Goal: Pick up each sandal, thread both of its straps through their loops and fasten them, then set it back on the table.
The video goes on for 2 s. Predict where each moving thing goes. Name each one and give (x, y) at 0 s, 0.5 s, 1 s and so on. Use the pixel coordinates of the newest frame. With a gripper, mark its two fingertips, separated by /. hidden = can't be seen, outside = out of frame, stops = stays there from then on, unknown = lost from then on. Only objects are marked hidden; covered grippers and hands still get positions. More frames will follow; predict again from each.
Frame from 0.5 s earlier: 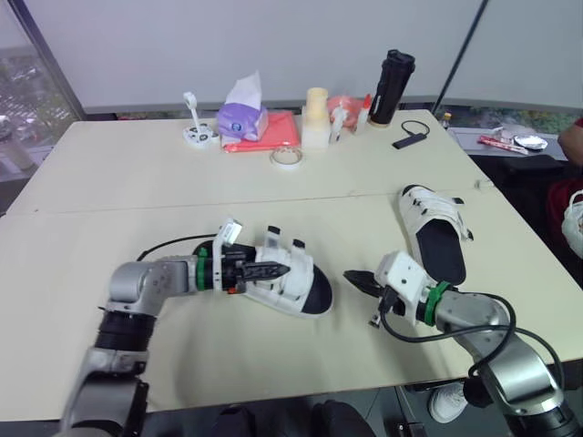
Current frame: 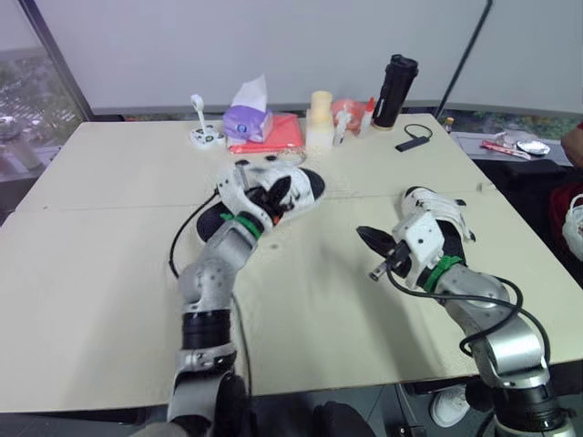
white and black sandal: (262, 200) (241, 218) stops
left gripper: (291, 177)/(288, 184) (254, 184)/(252, 189) (264, 184)/(256, 191) (266, 208)/(243, 207) (266, 253)/(235, 238)
right gripper: (357, 227)/(357, 230) (354, 229)/(354, 233) (355, 234)/(355, 238) (353, 239)/(353, 243) (362, 249)/(363, 254)

